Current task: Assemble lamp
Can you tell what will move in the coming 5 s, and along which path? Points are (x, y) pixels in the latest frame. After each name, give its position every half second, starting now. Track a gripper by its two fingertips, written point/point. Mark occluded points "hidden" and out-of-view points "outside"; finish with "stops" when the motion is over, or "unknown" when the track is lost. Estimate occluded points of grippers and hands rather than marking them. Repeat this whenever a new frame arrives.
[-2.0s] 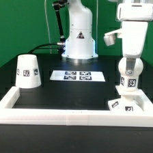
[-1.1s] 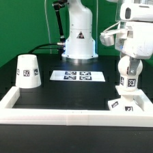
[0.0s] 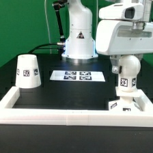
gripper: (119, 72)/(133, 70) (117, 72)/(136, 71) (118, 70)/(141, 72) (121, 68)/(142, 72) (121, 68)/(145, 73) (120, 70)/(149, 72) (118, 72)/(145, 71) (120, 74)/(140, 70) (124, 74)/(134, 69) (133, 74)/(131, 68) (135, 75)/(125, 69)

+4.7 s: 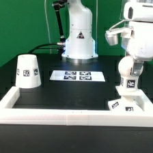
white lamp bulb: (130, 73) (129, 74) (129, 74) (129, 74) (131, 74) (130, 74) (129, 74) (127, 74) (125, 73) stops
white lamp base: (127, 104) (126, 104) (126, 104) (126, 105) (127, 105) (127, 105) (126, 104) (122, 104) stops
gripper: (135, 74)/(128, 68) (135, 75)/(126, 70) (133, 75)/(126, 70) (125, 74)/(131, 71) (121, 73)/(138, 72) (119, 72)/(140, 72) (117, 71)/(140, 74) (117, 71)/(139, 75) (115, 71)/(141, 75) (115, 66)/(142, 69) (101, 57)/(127, 58)

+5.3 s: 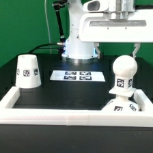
white lamp shade: (28, 72) (28, 72) (28, 72) (28, 72) (28, 72) (28, 72) (28, 72) (28, 72) (29, 72) (29, 71) (53, 59)
gripper: (103, 58)/(130, 59) (77, 58)/(102, 58) (50, 54)/(73, 54) (51, 54)/(74, 54) (36, 52)/(57, 52) (26, 50)/(47, 51) (27, 56)/(47, 57) (29, 61)/(50, 62) (35, 61)/(44, 61) (40, 62)/(41, 62) (64, 48)/(66, 48)

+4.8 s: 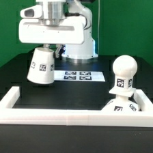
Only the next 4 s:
white lamp shade: (42, 66) (69, 47) (77, 43) (102, 31) (108, 31) (123, 34) (128, 53) (126, 61) (123, 74)
gripper: (54, 56)/(55, 56) (80, 36)/(81, 36) (82, 35)/(83, 35) (115, 18)/(117, 18) (120, 18)/(122, 18) (138, 21)/(140, 21) (143, 38)/(145, 38) (139, 48)/(141, 48) (133, 53)/(136, 53)

